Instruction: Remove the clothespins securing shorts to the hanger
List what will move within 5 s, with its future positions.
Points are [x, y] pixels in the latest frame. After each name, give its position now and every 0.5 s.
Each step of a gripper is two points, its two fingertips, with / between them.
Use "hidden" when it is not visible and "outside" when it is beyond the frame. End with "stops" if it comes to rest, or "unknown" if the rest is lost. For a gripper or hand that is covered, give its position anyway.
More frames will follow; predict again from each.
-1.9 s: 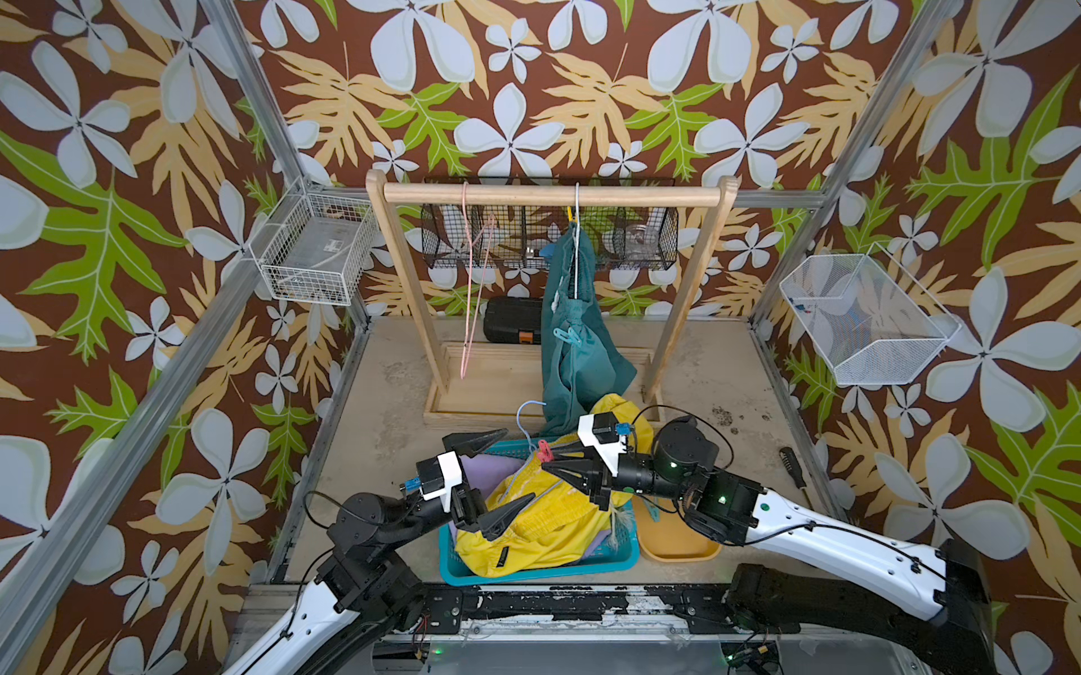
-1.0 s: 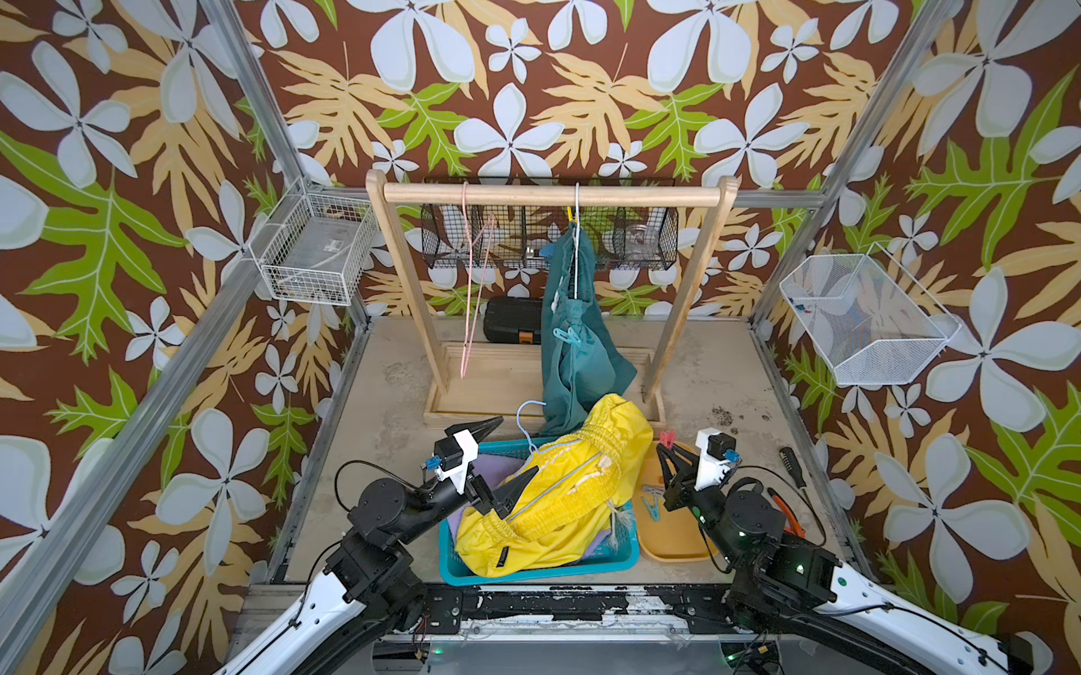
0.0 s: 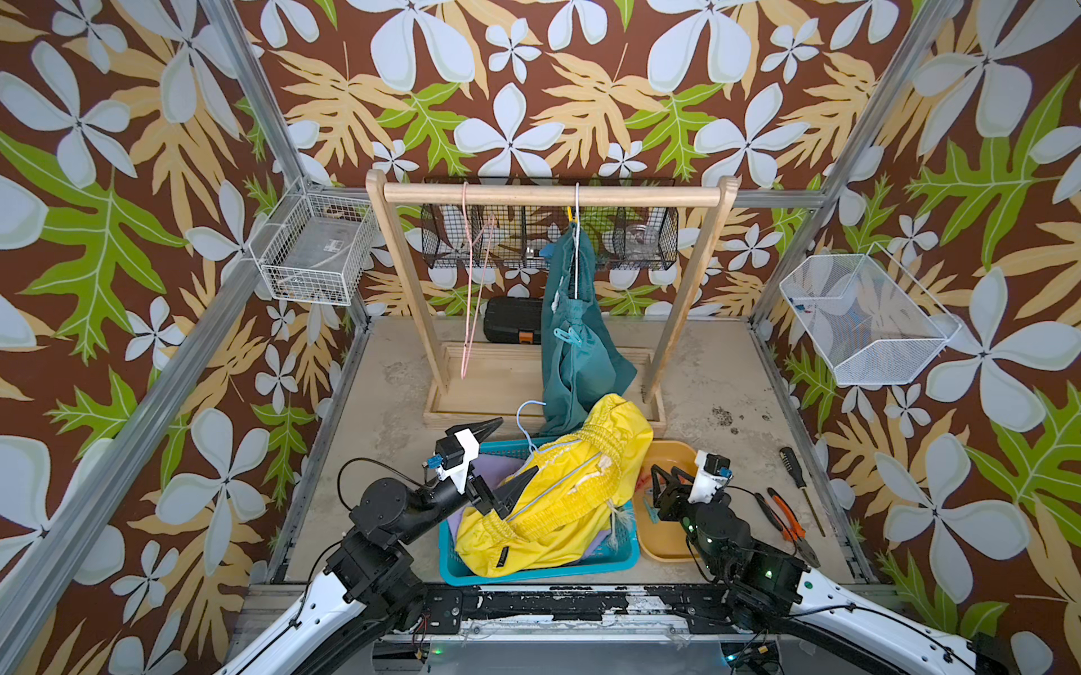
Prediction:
yellow shorts: [554, 491] [554, 491] [554, 491] [554, 491] [554, 491] [555, 490] [553, 485] [545, 477] stops
light blue wire hanger: [549, 454] [549, 454] [549, 454] [549, 454] [549, 453] [549, 450] [545, 442] [535, 434] stops
robot's left gripper: [503, 420]/[536, 465] [504, 423]/[521, 437] [509, 427]/[526, 434] [520, 426]/[534, 433] [533, 424]/[541, 428] [539, 420]/[541, 421] [540, 412]/[542, 413] [520, 394]/[522, 396] [520, 401]/[522, 404] [521, 407]/[523, 410] [521, 412]/[523, 415]
robot's right gripper: [653, 468]/[672, 469] [655, 459]/[674, 459] [663, 458]/[681, 458] [662, 460]/[681, 460] [662, 460]/[681, 460] [663, 460]/[681, 460] [655, 453]/[678, 449] [640, 429]/[669, 414] [597, 422]/[629, 399] [571, 425]/[602, 400] [587, 404]/[592, 402]

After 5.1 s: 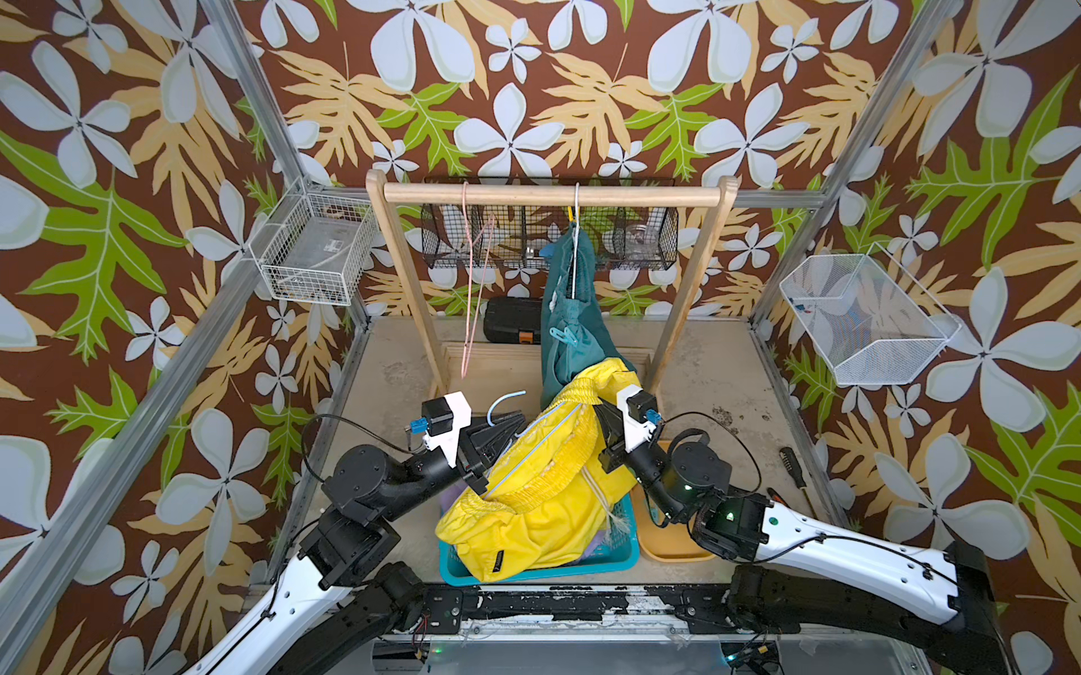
light blue wire hanger: [532, 440] [546, 456] [551, 469] [566, 466] [576, 464] [570, 465] [564, 466] [552, 477] [548, 482] [550, 480] [556, 480]
robot's left gripper: [522, 415]/[524, 417] [543, 447]/[544, 450] [552, 466]/[552, 470] [543, 475]/[544, 479] [548, 464]/[548, 468] [535, 459]/[536, 462] [536, 463]/[537, 467] [556, 470]/[557, 474] [559, 472]/[559, 475] [552, 470]/[553, 478] [509, 439]/[536, 489]
robot's right gripper: [595, 400]/[597, 399] [622, 374]/[624, 373] [610, 356]/[612, 355] [626, 353]/[629, 351] [669, 376]/[697, 355] [642, 417]/[659, 390] [625, 490]/[628, 446] [586, 497]/[589, 449] [576, 500]/[577, 461] [568, 484]/[569, 481] [576, 484]/[576, 481]

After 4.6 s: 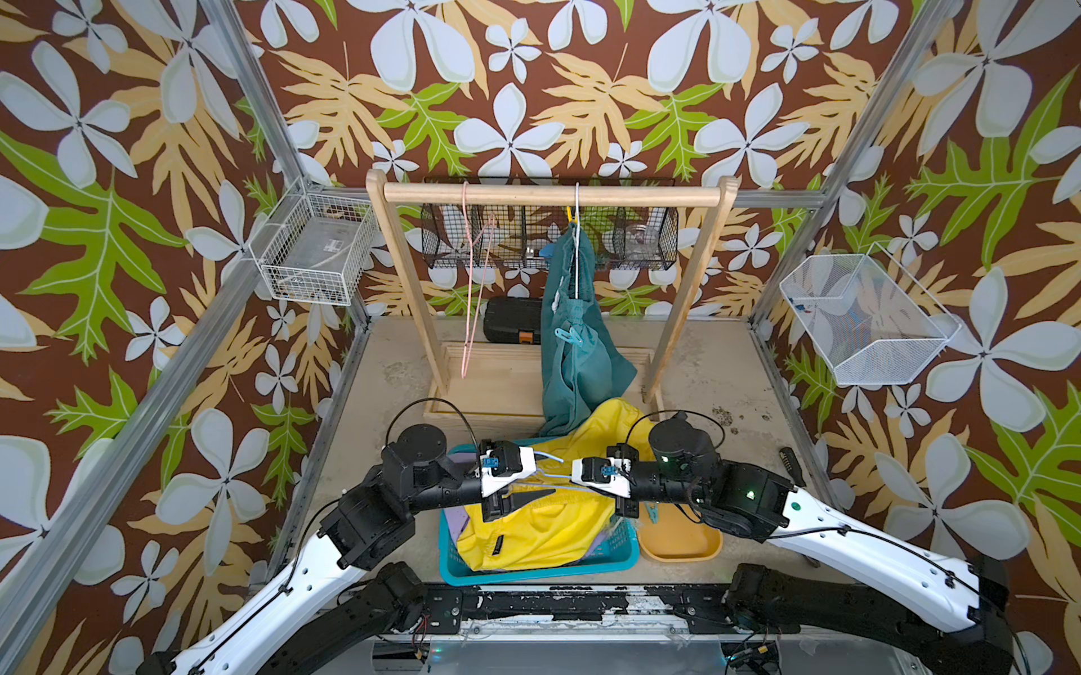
light blue wire hanger: [551, 479] [560, 479] [586, 469] [644, 445] [610, 469] [600, 489] [601, 495] [608, 501] [611, 424] [449, 292] [471, 305]
robot's left gripper: [548, 457]/[554, 490] [504, 440]/[534, 487] [503, 441]/[527, 467] [481, 431]/[518, 460] [495, 437]/[523, 501] [544, 462]/[549, 517] [569, 478]/[572, 509] [572, 494]/[573, 498] [539, 453]/[541, 455] [444, 368]/[446, 369] [461, 370]/[463, 370]
robot's right gripper: [571, 482]/[571, 479] [579, 483]/[580, 480] [612, 482]/[612, 479] [681, 465]/[682, 462] [655, 485]/[656, 482] [643, 497]/[644, 494] [640, 503]/[640, 500] [647, 507]/[647, 503] [708, 494]/[758, 434] [687, 429]/[742, 387] [638, 423]/[687, 390]

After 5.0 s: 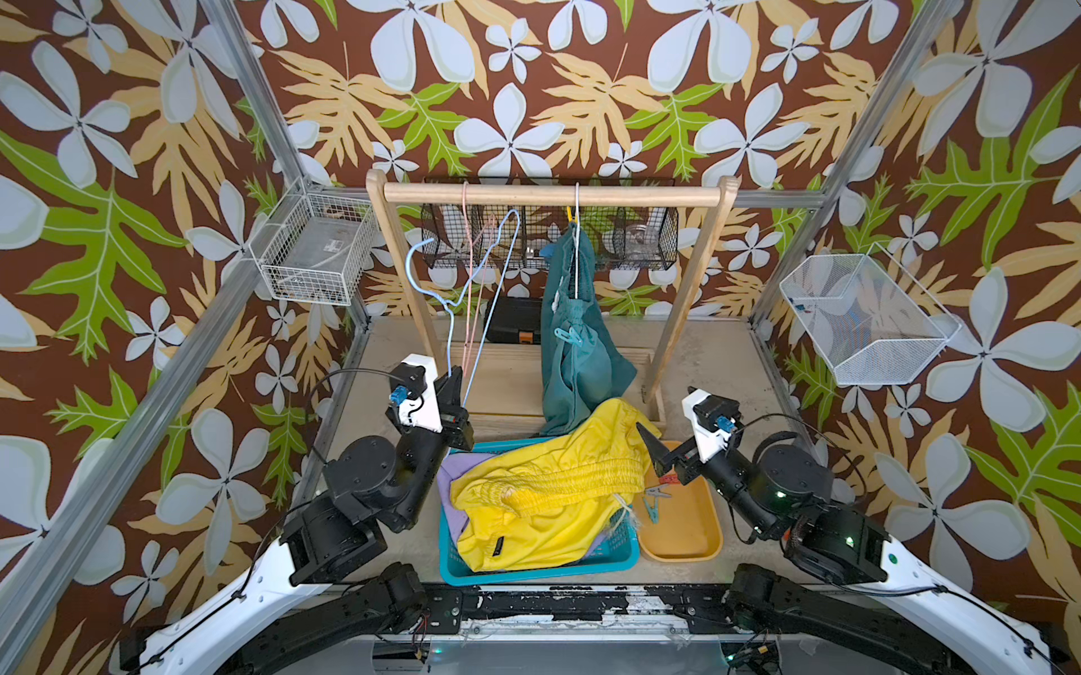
light blue wire hanger: [471, 305] [517, 282] [522, 250] [506, 256] [501, 271] [498, 279] [494, 281] stops
robot's left gripper: [461, 370]/[463, 370] [496, 343]/[498, 344] [499, 290]/[502, 290] [487, 301]/[491, 302] [434, 325]/[491, 332] [417, 345]/[475, 355] [450, 333]/[503, 349] [499, 342]/[551, 366] [550, 349]/[603, 372] [531, 332]/[584, 345] [552, 335]/[586, 345]
robot's right gripper: [638, 423]/[687, 390] [624, 425]/[667, 401] [633, 423]/[673, 403] [637, 424]/[676, 404] [645, 428]/[684, 407] [641, 425]/[679, 407] [637, 418]/[675, 402] [669, 406]/[697, 401] stops

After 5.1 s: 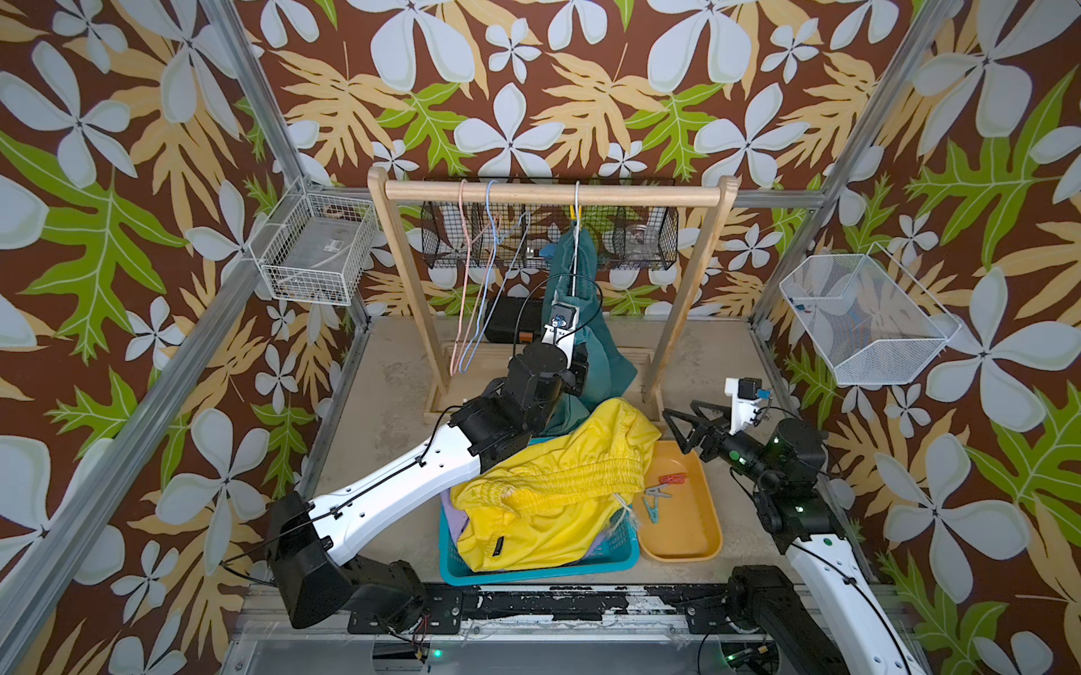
teal shorts: [581, 343] [595, 341] [574, 329] [573, 335] [571, 341] [544, 335] [511, 325] [493, 340] [517, 402] [564, 455] [555, 475]
white wire hanger: [576, 263] [595, 265] [562, 250] [559, 264] [555, 279] [498, 269] [428, 253] [404, 271] [477, 345] [555, 378] [558, 395]
yellow clothespin: [576, 216] [628, 226] [598, 206] [612, 210] [627, 215] [594, 179] [548, 132] [536, 145] [627, 252] [679, 331] [654, 358]
turquoise clothespin: hidden hidden hidden hidden [471, 383] [411, 398] [336, 416] [301, 442] [335, 480] [417, 469] [440, 470]
robot's left gripper: [561, 335]/[583, 342] [562, 329]/[565, 330] [533, 317]/[536, 317] [512, 359]/[515, 360] [499, 365]/[501, 367] [457, 373]/[460, 375] [396, 378]/[399, 380] [358, 395]/[361, 398] [400, 450]/[402, 454] [474, 445]/[476, 448] [470, 457]/[472, 459]
robot's right gripper: [666, 412]/[692, 404] [664, 411]/[690, 403] [665, 412]/[691, 403] [663, 417]/[689, 409] [664, 416]/[689, 409] [647, 415]/[668, 399] [636, 407]/[655, 383] [657, 391]/[681, 366] [632, 360]/[655, 347] [554, 431]/[583, 407] [558, 442]/[589, 426]

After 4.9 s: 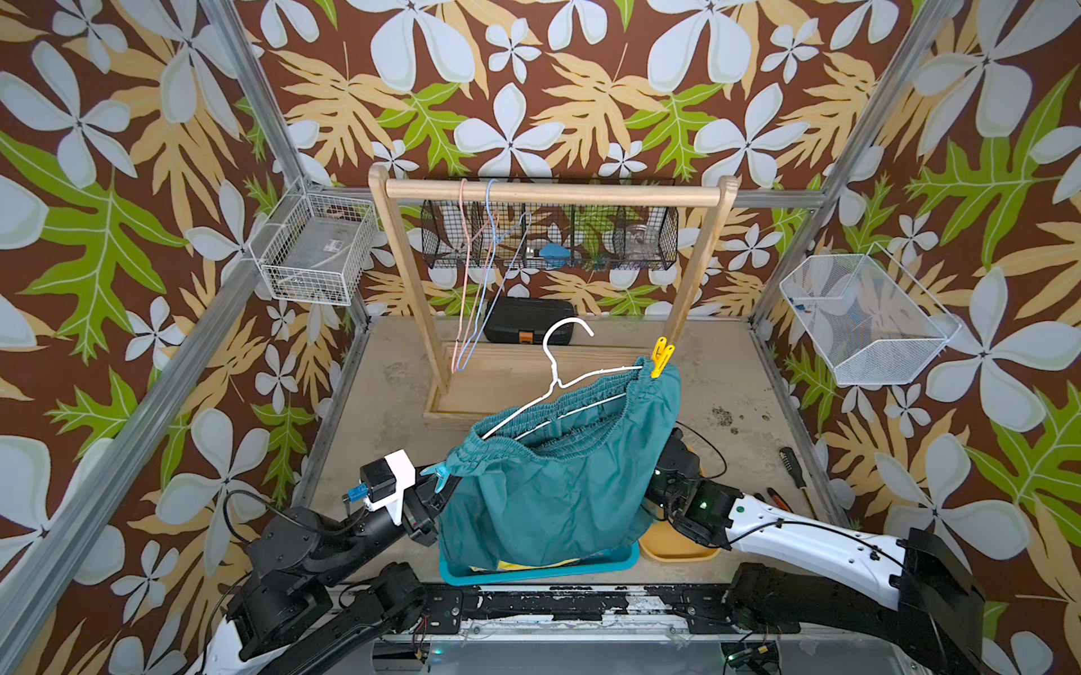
teal shorts: [556, 474] [552, 478] [559, 474] [564, 478] [566, 472] [556, 474] [555, 475] [560, 480] [567, 491] [573, 501] [574, 501]
white wire hanger: [559, 397] [554, 388] [566, 378] [578, 381] [589, 373] [557, 381] [543, 382] [559, 393] [583, 416] [600, 435] [601, 435]
yellow clothespin: [660, 358] [628, 358] [620, 354] [633, 366] [657, 359] [626, 359] [607, 358] [631, 370] [668, 399] [694, 428] [698, 430]
turquoise clothespin: [436, 474] [458, 456] [485, 434] [498, 434] [502, 412] [471, 435] [462, 439] [469, 447] [474, 464] [478, 478] [478, 478]
robot's left gripper: [472, 456]/[474, 459] [475, 444]/[477, 446] [495, 430]/[497, 432] [508, 434]/[510, 436] [520, 421]/[522, 422] [491, 441]/[493, 443] [478, 435]/[480, 436] [489, 445]/[491, 447] [503, 469]/[504, 472] stops
robot's right gripper: [556, 440]/[587, 423] [611, 417]/[641, 410] [669, 415]/[696, 412] [654, 428]/[672, 414] [599, 485]/[607, 457] [575, 497]/[587, 469] [628, 446]/[640, 407] [684, 368]/[677, 358] [692, 395]/[684, 369] [692, 412]/[685, 387] [682, 414]/[676, 398]

